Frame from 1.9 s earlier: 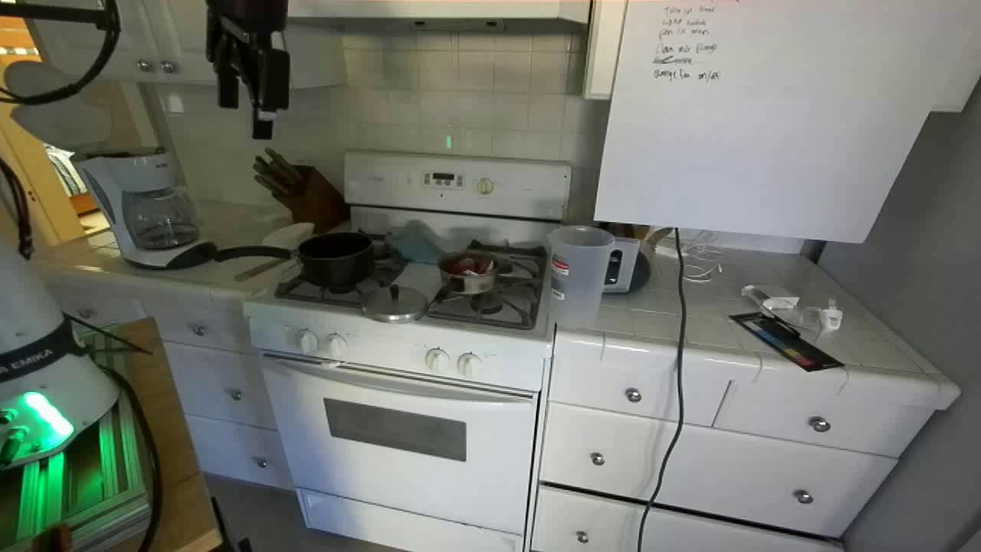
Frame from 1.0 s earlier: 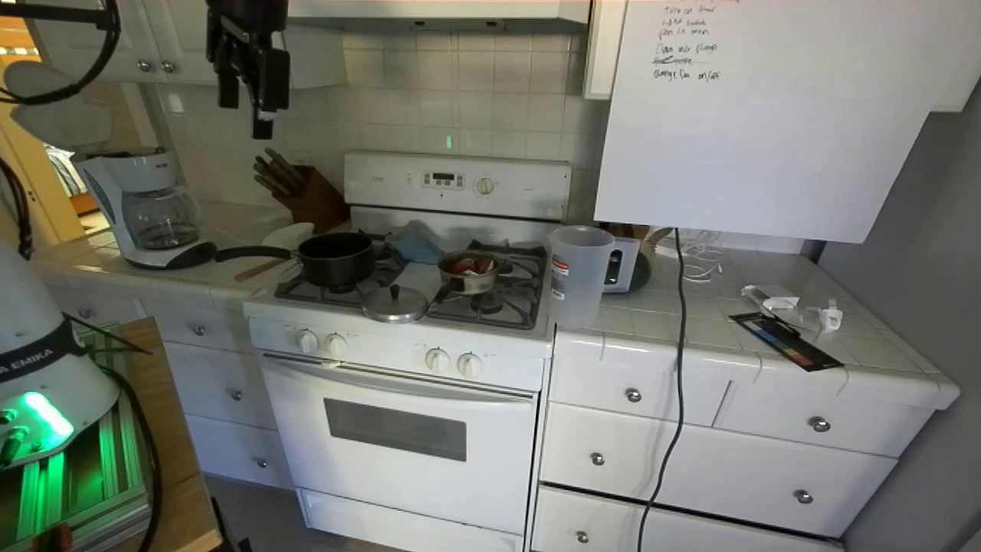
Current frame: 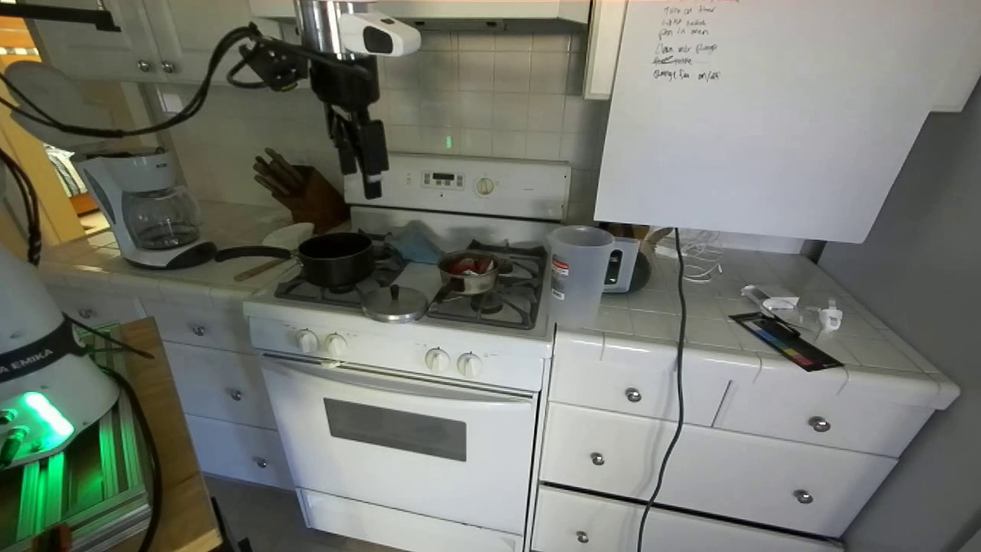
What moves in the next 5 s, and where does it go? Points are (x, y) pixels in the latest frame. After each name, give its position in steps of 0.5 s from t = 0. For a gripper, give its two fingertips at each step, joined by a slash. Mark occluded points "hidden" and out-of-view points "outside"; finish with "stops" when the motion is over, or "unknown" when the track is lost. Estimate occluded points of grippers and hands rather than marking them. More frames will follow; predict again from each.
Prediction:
gripper: (373, 197)/(352, 175) (399, 212)/(384, 194) (397, 213)/(380, 195) (396, 243)/(380, 222) (403, 277)/(386, 253) (408, 293)/(391, 270) (400, 290)/(384, 266) (389, 297)/(375, 273) (391, 306)/(378, 283) (400, 302)/(387, 282) (400, 294)/(389, 280)

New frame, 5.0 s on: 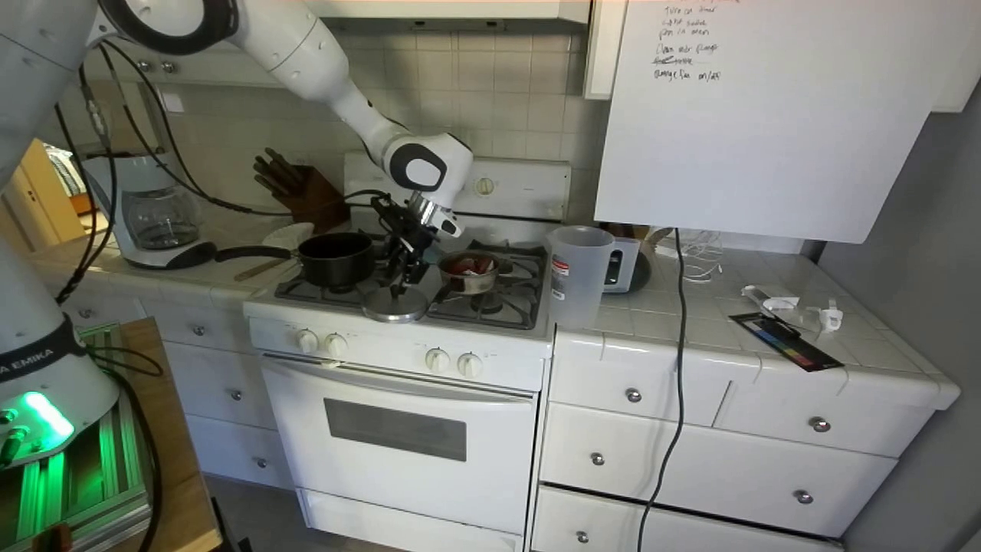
silver pot lid: (394, 304) (394, 304) (394, 304) (394, 302) (395, 300) (402, 293) (416, 281) (431, 269) (441, 267) (457, 265) (487, 256)
gripper: (400, 294)/(389, 280) (399, 297)/(387, 282) (401, 300)/(390, 286) (398, 298)/(391, 291) (397, 297)/(392, 291) (400, 278)/(395, 273) (404, 251)/(399, 246) (430, 257)/(425, 252) (439, 255)/(434, 249) (458, 260)/(454, 254) (489, 249)/(485, 244)

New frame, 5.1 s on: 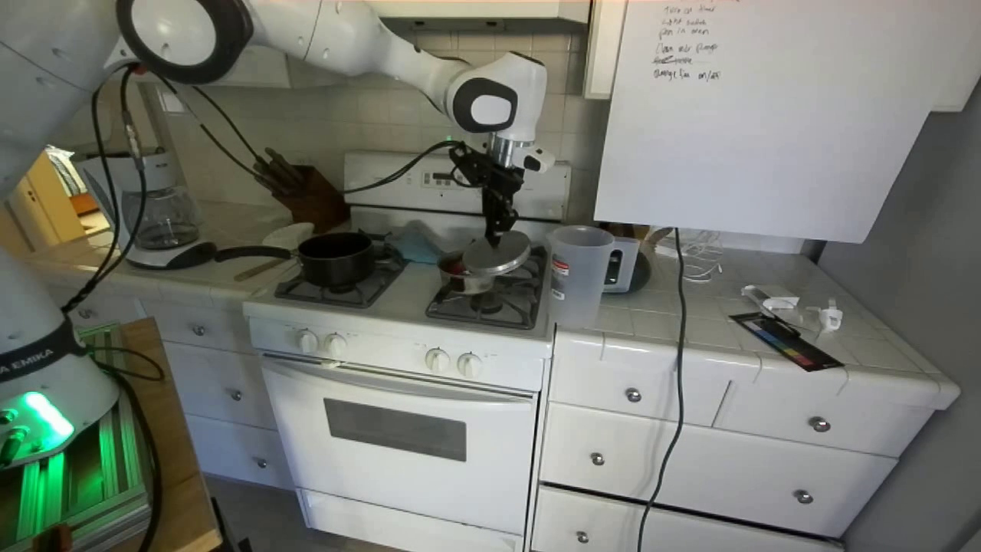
silver pot lid: (495, 253) (487, 243) (478, 235) (468, 242) (467, 247) (464, 252) stops
gripper: (495, 245)/(491, 240) (491, 230)/(488, 223) (478, 229)/(475, 222) (468, 237)/(465, 230) (469, 242)/(466, 235) stops

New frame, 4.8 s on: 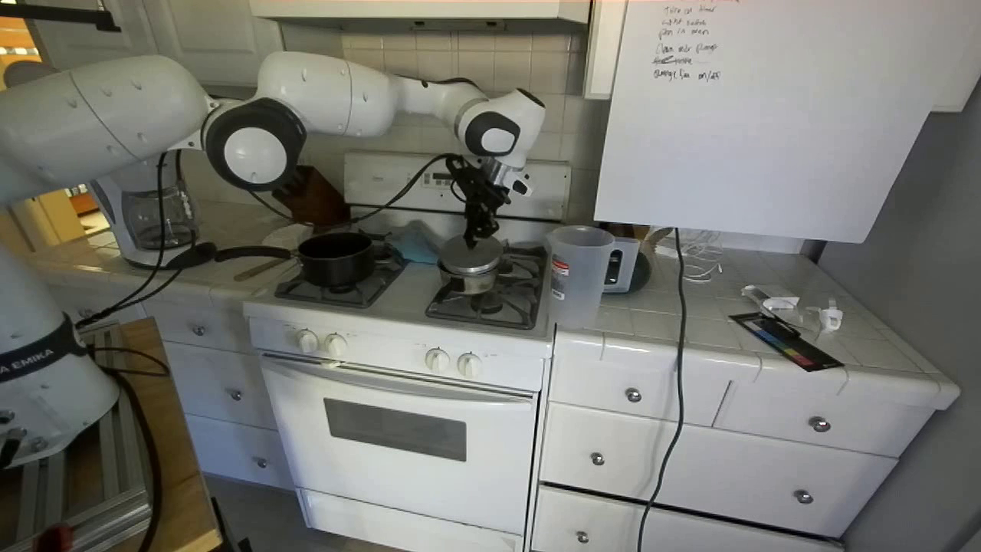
gripper: (472, 247)/(468, 242) (468, 248)/(464, 242) (467, 250)/(463, 244) (471, 254)/(468, 248) (466, 258)/(462, 250) (471, 265)/(462, 248) (492, 239)/(472, 229) (509, 214)/(484, 209) (505, 206)/(480, 200) (499, 207)/(472, 202) (468, 201)/(440, 197)

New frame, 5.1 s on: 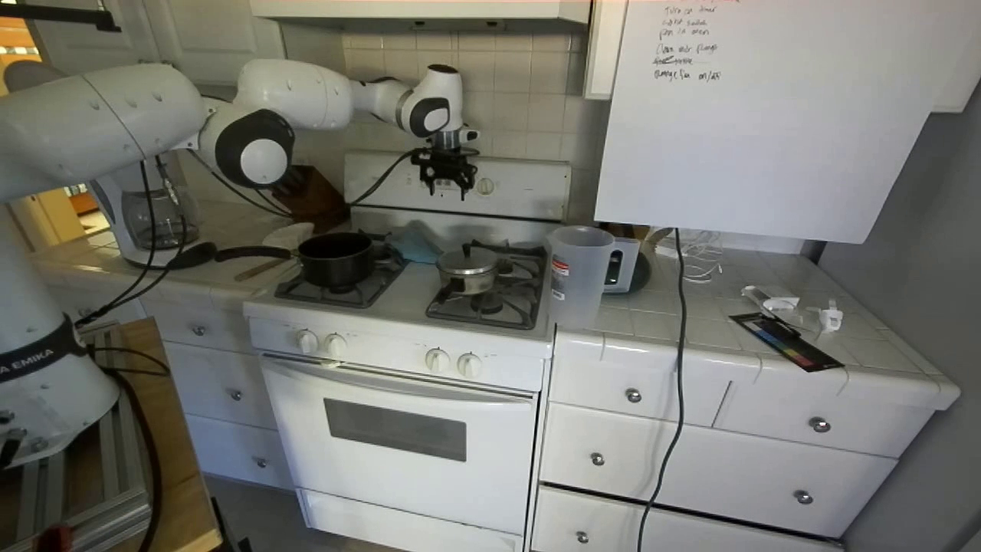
gripper: (463, 200)/(435, 195) (430, 194)/(401, 188) (416, 199)/(387, 191) (417, 200)/(390, 189) (406, 211)/(385, 197) (404, 229)/(390, 215) (410, 249)/(399, 235) (421, 252)/(413, 243) (415, 247)/(413, 244) (413, 250)/(412, 248) (401, 249)/(400, 248)

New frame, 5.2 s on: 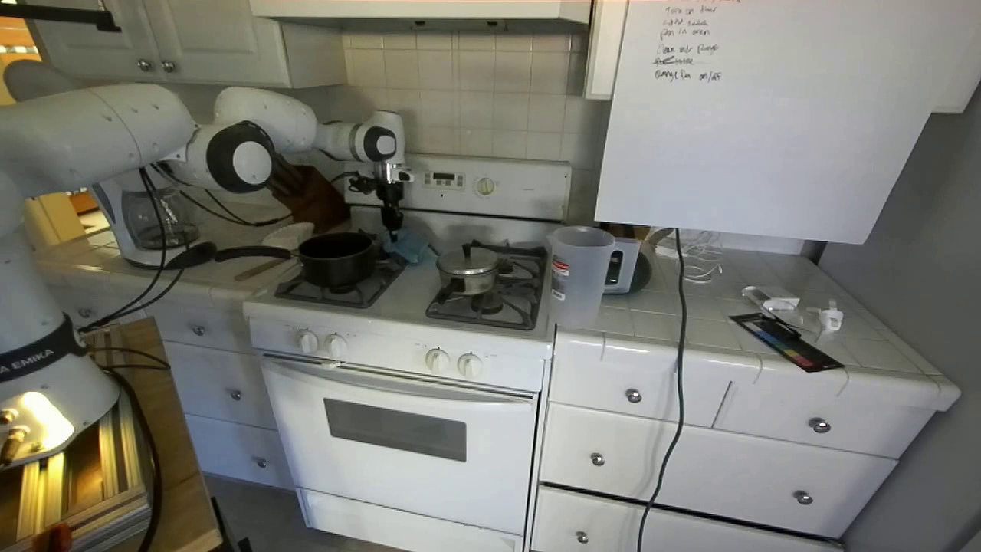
gripper: (395, 242)/(394, 241) (391, 232)/(390, 231) (393, 234)/(392, 233) (383, 233)/(382, 232) (383, 234)/(382, 233) (389, 235)/(387, 234) (391, 235)/(390, 234) (388, 234)/(386, 233) (383, 226)/(381, 225) (380, 234)/(380, 234) (391, 236)/(391, 236)

